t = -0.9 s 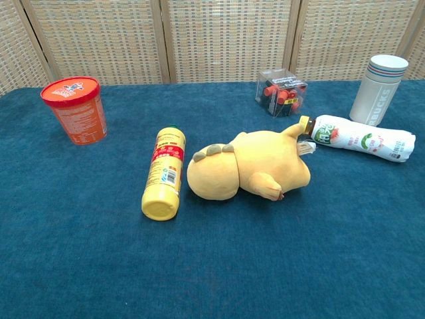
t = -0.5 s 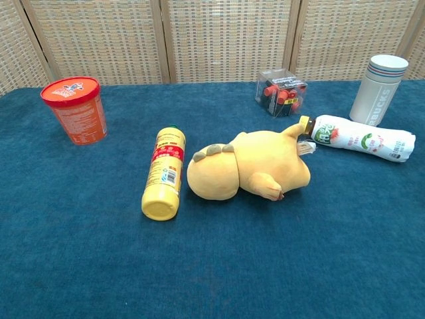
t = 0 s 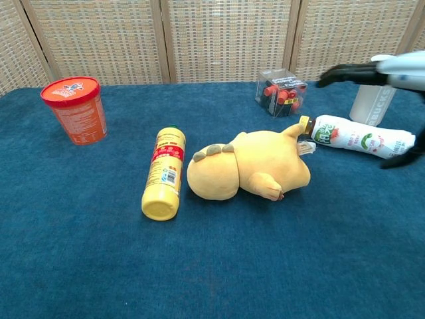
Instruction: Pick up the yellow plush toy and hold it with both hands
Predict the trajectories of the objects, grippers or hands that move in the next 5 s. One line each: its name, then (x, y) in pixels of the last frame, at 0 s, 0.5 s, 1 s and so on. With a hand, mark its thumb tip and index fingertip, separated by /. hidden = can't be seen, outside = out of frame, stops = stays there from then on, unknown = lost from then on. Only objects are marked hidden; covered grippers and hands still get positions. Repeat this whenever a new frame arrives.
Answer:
yellow plush toy: (249, 165) (249, 165) (249, 165) (242, 151) (207, 53) (164, 56) (167, 44) (169, 37) (171, 36) (173, 36) (175, 35)
right robot hand: (382, 166)/(317, 84) (299, 175)/(246, 115) (283, 187)/(235, 134) (270, 165)/(243, 120) (226, 79)/(229, 28) (176, 82)/(190, 39) (172, 67)/(191, 25) (170, 57)/(192, 16) (171, 54)/(194, 13) (173, 53)/(197, 13) (173, 53)/(198, 14)
left robot hand: outside outside outside outside outside (60, 62)/(51, 4) (120, 66)/(121, 22) (165, 75)/(164, 46) (188, 76)/(179, 56) (198, 71)/(184, 55) (197, 70)/(182, 55)

